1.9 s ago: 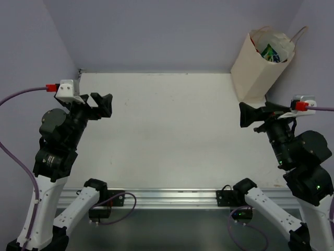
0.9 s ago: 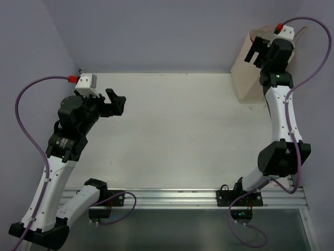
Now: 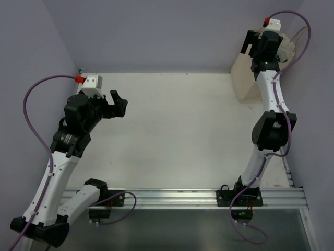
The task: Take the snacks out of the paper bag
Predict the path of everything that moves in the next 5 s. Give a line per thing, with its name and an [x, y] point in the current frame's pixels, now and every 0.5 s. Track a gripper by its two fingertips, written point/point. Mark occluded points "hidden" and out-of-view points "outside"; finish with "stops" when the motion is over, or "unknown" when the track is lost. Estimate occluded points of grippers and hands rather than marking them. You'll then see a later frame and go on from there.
paper bag: [262, 65] [262, 65] [227, 87] [194, 107] [175, 118] [175, 117] [170, 118] [157, 119] [144, 120] [141, 121] [141, 121]
green and yellow candy packet: hidden hidden hidden hidden [180, 117] [181, 115] [176, 116] [162, 120] [148, 123] [144, 124] [144, 124]
teal candy packet: hidden hidden hidden hidden [174, 117] [175, 115] [170, 115] [157, 116] [143, 117] [139, 118] [139, 119]
blue snack bag: [276, 57] [276, 57] hidden hidden hidden [191, 113] [184, 116] [168, 123] [152, 130] [148, 132] [149, 132]
brown potato chip bag: hidden hidden hidden hidden [183, 125] [184, 125] [178, 127] [161, 131] [144, 136] [139, 137] [140, 138]
pink snack bag: hidden hidden hidden hidden [167, 113] [167, 111] [163, 111] [152, 112] [140, 112] [137, 113] [137, 114]
orange chip bag: hidden hidden hidden [181, 103] [159, 110] [159, 107] [155, 107] [147, 107] [138, 107] stops
robot's left gripper: [107, 100]/[127, 101] [106, 102]/[126, 103] [104, 100]/[124, 101] [107, 100]/[127, 100] [120, 101]/[137, 98] [143, 108]/[161, 107] [150, 107]/[152, 106] [140, 87]/[140, 87] [130, 95]/[130, 95] [131, 98]/[131, 98] [132, 99]/[132, 99]
robot's right gripper: [247, 45]/[266, 49] [252, 50]/[255, 50] [223, 63]/[224, 63] [160, 102]/[160, 102] [149, 100]/[169, 91] [184, 100]/[206, 93] [188, 108]/[210, 102] [178, 111]/[198, 103] [154, 122]/[169, 117] [148, 127]/[160, 129] [148, 122]/[158, 126]

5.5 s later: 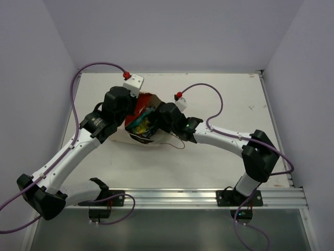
green and yellow candy packet: [144, 124] [144, 124] [144, 124] [172, 117] [199, 105] [186, 108] stops
robot's right gripper: [149, 118]/[158, 123] [149, 121]/[158, 127] [150, 124]/[151, 125] [171, 120]/[171, 120] [202, 102]/[203, 102] [192, 101]/[203, 109] [162, 113]/[177, 115] [139, 126]/[153, 128] [135, 122]/[144, 124] [138, 125]/[149, 127] [141, 124]/[149, 125]

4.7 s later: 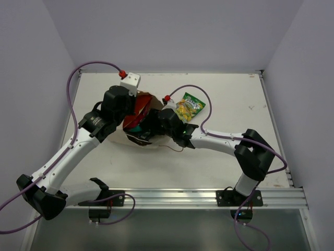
paper bag: [141, 122] [141, 122] [140, 121] [140, 119] [140, 120] [140, 121] [139, 122] [137, 122] [136, 121] [136, 118] [134, 114]
teal candy packet: [139, 124] [140, 124] [157, 117] [195, 98] [217, 94] [216, 111] [217, 111] [217, 111] [217, 111] [217, 111] hidden
blue snack bag: [148, 130] [148, 130] [148, 129] [147, 126] [147, 126] [147, 128] [146, 130] [144, 131] [144, 130] [154, 118] [183, 100]
brown potato chip bag: [138, 140] [138, 139] [137, 138] [134, 136] [133, 136] [133, 138] [133, 140] [135, 139] [135, 138] [132, 136] [128, 133]
orange chip bag: [136, 109] [135, 109] [134, 109] [132, 107] [131, 108] [131, 109] [131, 110] [132, 110] [133, 109] [131, 107] [129, 105]
robot's right gripper: [141, 124]/[150, 126] [141, 123]/[144, 124] [152, 121]/[152, 121] [204, 91]/[204, 91] [219, 94]/[219, 94] [210, 113]/[221, 122] [153, 122]/[167, 123] [147, 129]/[163, 131] [146, 131]/[151, 132] [152, 119]/[152, 119] [195, 90]/[196, 90]

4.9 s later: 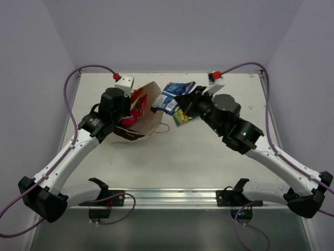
paper bag: [135, 115] [132, 112] [133, 112] [133, 113] [131, 114] [129, 114] stops
blue snack bag: [173, 97] [206, 110] [171, 139] [174, 144] stops
brown potato chip bag: [128, 134] [127, 131] [127, 134] [127, 134] [128, 135] [127, 134] [130, 130] [138, 117] [196, 78] [186, 67] [182, 80]
robot's left gripper: [127, 102]/[127, 102] [125, 100]/[125, 100] [124, 99]/[124, 99] [125, 100]/[125, 100] [125, 99]/[125, 99] [124, 98]/[124, 98] [123, 99]/[123, 99] [122, 100]/[122, 100] [120, 99]/[120, 99] stops
robot's right gripper: [176, 97]/[177, 97] [196, 104]/[196, 104] [182, 141]/[183, 141] [179, 111]/[194, 112] [136, 133]/[146, 122] [124, 140]/[129, 130] [131, 132]/[131, 132] [153, 107]/[153, 107] [215, 62]/[215, 62] [198, 53]/[199, 53] [198, 78]/[198, 78]

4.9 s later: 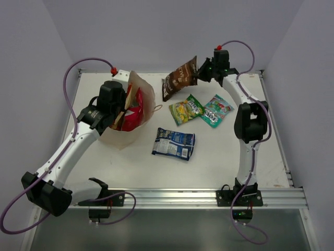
paper bag: [128, 112] [128, 112] [128, 112] [129, 115] [129, 114] [129, 113] [129, 112] [130, 112] [130, 112] [131, 113] [134, 114]
brown potato chip bag: [180, 79] [191, 87] stops
pink snack bag: [133, 111] [133, 111] [134, 111] [142, 114] [142, 112] [151, 86] [205, 64] [222, 63] [237, 83] [241, 94] [242, 95]
orange chip bag: [123, 107] [123, 107] [124, 107] [125, 109] [125, 108] [125, 108] [125, 108] [125, 108] [125, 108] [126, 108] [130, 110]
robot's right gripper: [194, 76]/[194, 76] [209, 77]/[221, 85] [149, 82]/[165, 81] [139, 109]/[152, 107] [145, 109]/[145, 109] [149, 70]/[150, 70] [220, 42]/[220, 42] [232, 51]/[232, 51] [252, 92]/[253, 94] [255, 86]/[263, 100] [185, 88]/[201, 92]

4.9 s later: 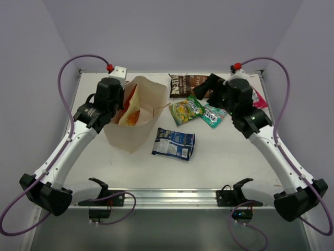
paper bag: [134, 114] [136, 116] [137, 117] [142, 122] [141, 120] [141, 116] [140, 111] [136, 105] [136, 99] [138, 91] [136, 83]
orange chip bag: [129, 108] [140, 119] [142, 124] [145, 128] [143, 124] [149, 97] [182, 65] [228, 92] [240, 119] [237, 122] [231, 125]
robot's left gripper: [117, 97]/[117, 97] [119, 95]/[119, 95] [123, 96]/[123, 96] [129, 98]/[129, 98] [131, 99]/[131, 99] [128, 102]/[128, 102] [124, 100]/[124, 100] [119, 92]/[119, 92] [118, 85]/[118, 85] [118, 81]/[118, 81] [119, 66]/[119, 66]
robot's right gripper: [194, 89]/[210, 95] [137, 91]/[155, 91] [144, 113]/[163, 115] [154, 125]/[172, 129] [155, 125]/[156, 126] [147, 96]/[147, 96] [176, 40]/[176, 40] [230, 79]/[230, 79] [248, 109]/[248, 109] [219, 132]/[223, 136] [208, 135]/[223, 145]

